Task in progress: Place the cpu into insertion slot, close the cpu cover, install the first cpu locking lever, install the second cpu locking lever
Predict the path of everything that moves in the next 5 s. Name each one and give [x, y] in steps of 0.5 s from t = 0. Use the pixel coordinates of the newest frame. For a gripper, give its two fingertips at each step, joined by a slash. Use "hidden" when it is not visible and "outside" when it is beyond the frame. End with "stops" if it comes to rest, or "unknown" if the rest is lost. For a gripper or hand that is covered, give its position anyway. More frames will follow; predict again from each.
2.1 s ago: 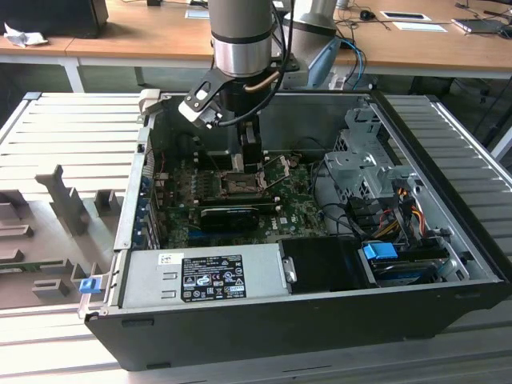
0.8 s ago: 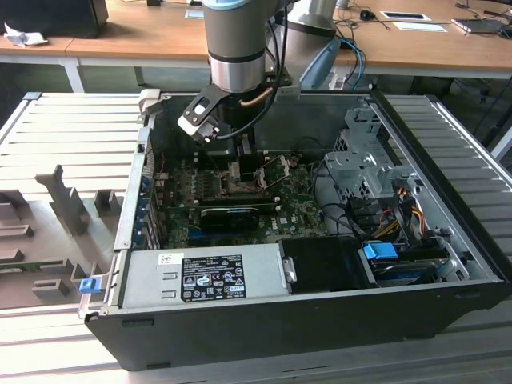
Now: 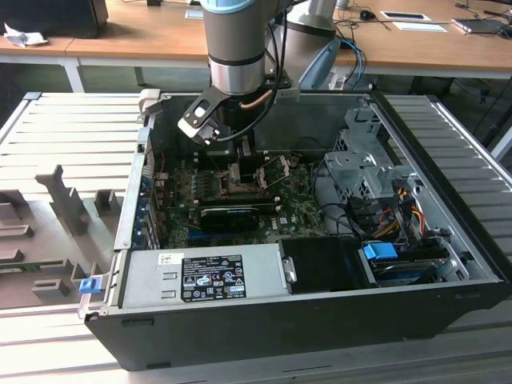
silver CPU chip: [242, 171] [241, 173] [241, 174] [241, 176] [241, 177] [241, 178] stops

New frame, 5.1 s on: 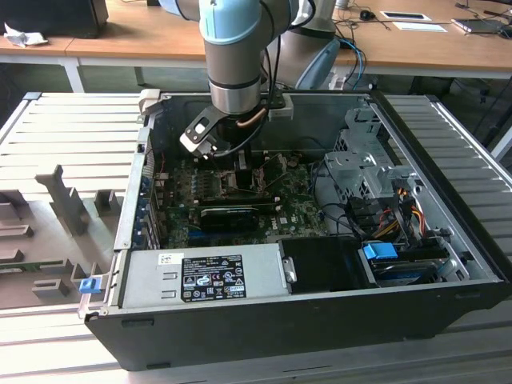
gripper: [248, 199]/[246, 183] [248, 199]/[246, 183] [248, 200]/[245, 181] [248, 200]/[245, 180] [248, 195]/[246, 183] [248, 191]/[247, 187] stops

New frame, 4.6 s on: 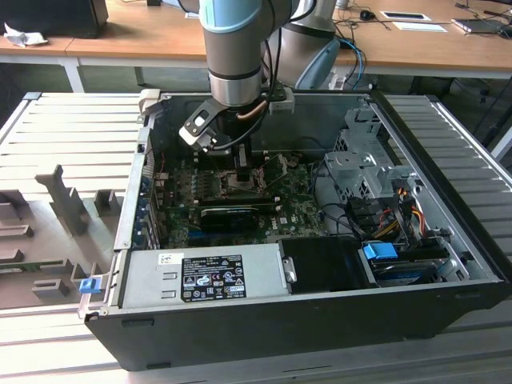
gripper: [247, 188]/[247, 188] [247, 188]/[247, 188] [247, 188]/[247, 187] [247, 187]/[247, 187] [247, 187]/[247, 186] [247, 186]/[247, 186] [247, 182]/[247, 182] [247, 179]/[247, 178] [251, 178]/[251, 178] [251, 173]/[251, 173] [251, 165]/[251, 164]

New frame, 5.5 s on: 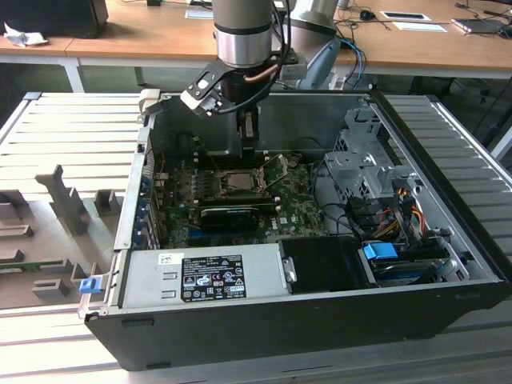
gripper: [251, 164]/[251, 164] [255, 164]/[255, 164] [264, 164]/[263, 163] [267, 164]/[267, 164] [270, 164]/[270, 164] [271, 164]/[271, 164] [273, 164]/[273, 164] [277, 164]/[277, 164] [280, 164]/[280, 164] [285, 164]/[285, 164] [289, 164]/[289, 163]

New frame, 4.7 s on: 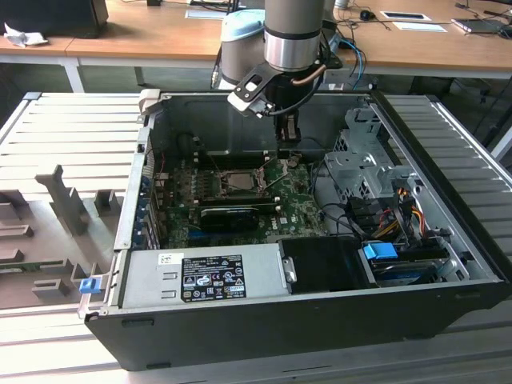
gripper: [287, 164]/[287, 163] [291, 163]/[291, 163] [295, 163]/[295, 163] [298, 163]/[298, 163] [302, 163]/[302, 163] [307, 162]/[307, 162] [312, 162]/[312, 162] [314, 163]/[314, 163] [309, 167]/[309, 167] [304, 170]/[304, 170] [300, 170]/[300, 170]

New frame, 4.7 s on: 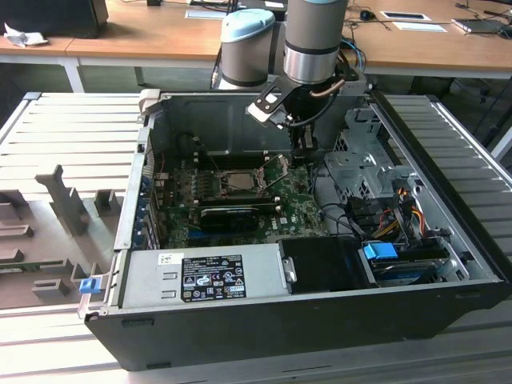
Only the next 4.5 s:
metal CPU socket cover: [274, 171] [272, 170] [270, 169] [268, 169] [267, 168] [266, 168] [264, 168] [263, 167] stops
gripper: [302, 170]/[302, 170] [298, 170]/[298, 170] [292, 170]/[292, 170] [289, 170]/[289, 170] [288, 171]/[288, 170] [285, 171]/[285, 171] [283, 171]/[283, 171] [279, 171]/[279, 171] [275, 171]/[275, 171] [271, 172]/[271, 172]

